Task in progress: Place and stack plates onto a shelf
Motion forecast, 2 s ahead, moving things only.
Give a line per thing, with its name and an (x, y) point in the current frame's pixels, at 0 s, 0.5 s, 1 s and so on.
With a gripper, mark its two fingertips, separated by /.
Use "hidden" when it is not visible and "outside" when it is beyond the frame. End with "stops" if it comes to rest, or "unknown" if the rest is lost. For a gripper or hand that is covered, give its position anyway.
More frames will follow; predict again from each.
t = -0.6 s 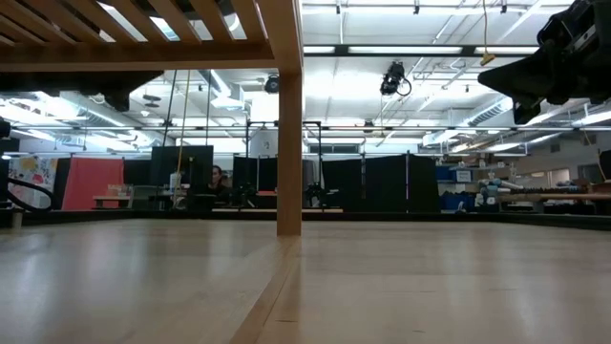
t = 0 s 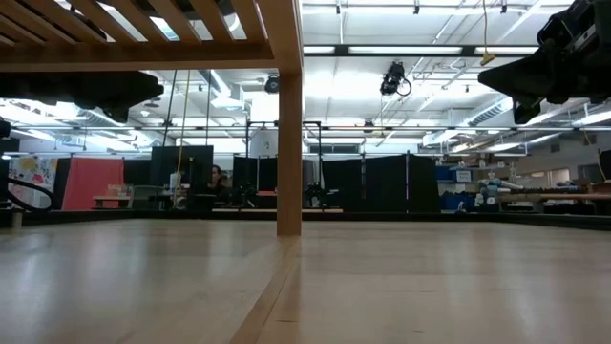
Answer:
robot's left gripper: (162, 98)/(156, 92) (162, 93)/(157, 86) (162, 83)/(156, 76) stops

